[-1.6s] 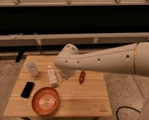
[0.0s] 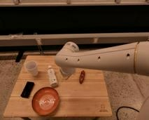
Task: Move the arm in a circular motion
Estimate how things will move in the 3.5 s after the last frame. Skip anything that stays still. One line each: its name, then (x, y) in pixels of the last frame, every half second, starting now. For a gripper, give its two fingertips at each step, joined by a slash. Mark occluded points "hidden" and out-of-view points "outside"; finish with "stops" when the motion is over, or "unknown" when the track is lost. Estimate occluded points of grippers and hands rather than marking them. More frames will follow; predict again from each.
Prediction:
robot's right gripper: (61, 80)/(73, 73) (61, 80)/(73, 73) (63, 77)/(75, 71) (61, 75)/(73, 69) (57, 75)/(68, 68) (54, 75)/(64, 68) (50, 78)/(59, 69) (47, 82)/(55, 72)

